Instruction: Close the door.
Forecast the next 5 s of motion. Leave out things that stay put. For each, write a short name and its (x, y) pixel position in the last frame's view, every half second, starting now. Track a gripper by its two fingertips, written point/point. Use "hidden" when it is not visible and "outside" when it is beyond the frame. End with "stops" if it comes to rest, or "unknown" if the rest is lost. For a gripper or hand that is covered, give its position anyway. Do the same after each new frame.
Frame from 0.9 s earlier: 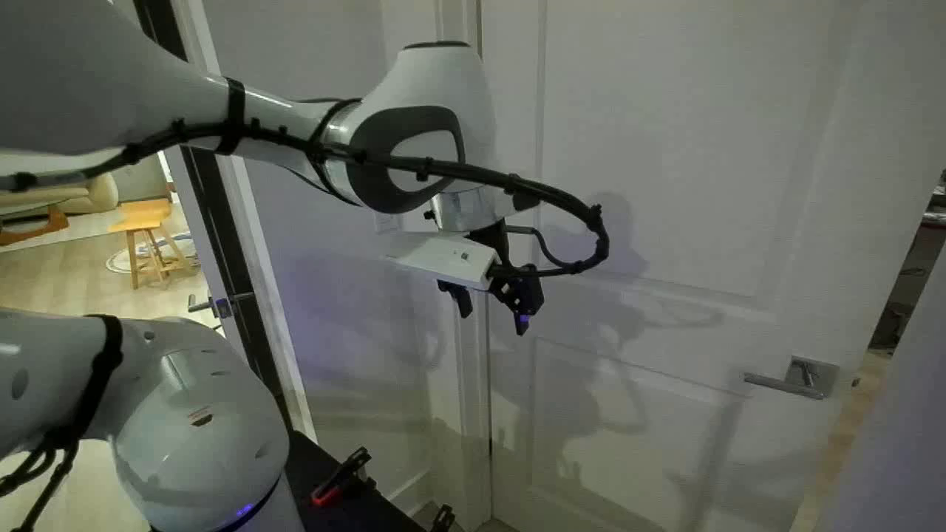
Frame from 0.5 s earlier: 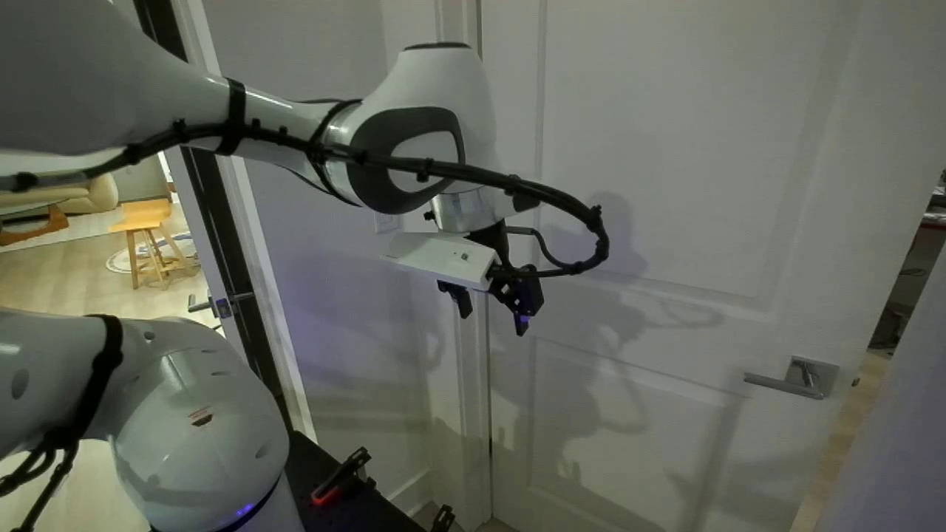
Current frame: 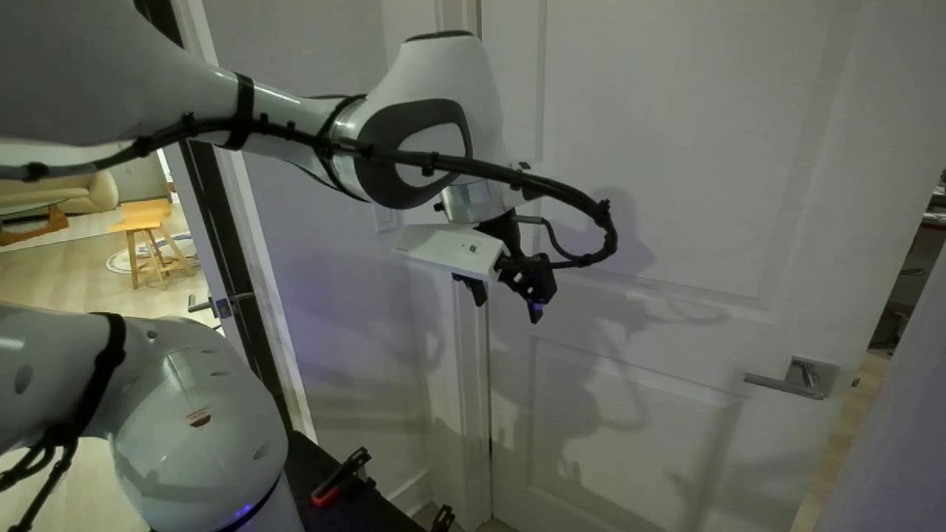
gripper: (535, 317)/(484, 303) (582, 306)/(533, 289) (628, 315)/(584, 296) (677, 337)/(636, 314) (718, 347)/(678, 323) (754, 370)/(716, 341) (777, 381)/(742, 349) (793, 391)/(759, 357) (796, 408)/(762, 374) (787, 405)/(769, 388) (780, 404)/(780, 404)

